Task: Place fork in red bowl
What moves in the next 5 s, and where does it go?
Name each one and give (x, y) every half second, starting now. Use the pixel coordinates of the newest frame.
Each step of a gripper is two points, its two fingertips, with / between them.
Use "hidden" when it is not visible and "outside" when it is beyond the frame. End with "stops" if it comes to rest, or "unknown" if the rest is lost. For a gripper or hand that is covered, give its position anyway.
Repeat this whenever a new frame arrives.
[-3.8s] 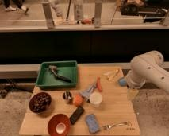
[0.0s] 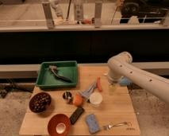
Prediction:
robot's right gripper: (111, 94)/(108, 78) (109, 94)/(107, 78) (109, 95)/(107, 79) (113, 103)/(110, 86) (116, 110)/(111, 92) (118, 118)/(108, 99) (115, 124)/(105, 104) (118, 126)/(108, 106) (119, 126)/(110, 107) (120, 127)/(111, 108) (120, 127)/(111, 108)

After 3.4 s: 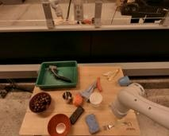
robot's right gripper: (117, 125)/(107, 106) (119, 126)/(110, 107) (120, 127)/(111, 107) (120, 127)/(111, 108) (120, 128)/(112, 108) (120, 128)/(112, 109) (120, 129)/(112, 109) (119, 129)/(110, 110) (118, 129)/(110, 110) stops

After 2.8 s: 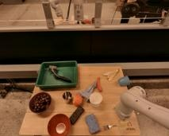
robot's right gripper: (120, 128)/(112, 109) (119, 129)/(111, 110) (118, 129)/(110, 110) (117, 129)/(109, 110) (117, 128)/(109, 110) (116, 129)/(108, 110) stops

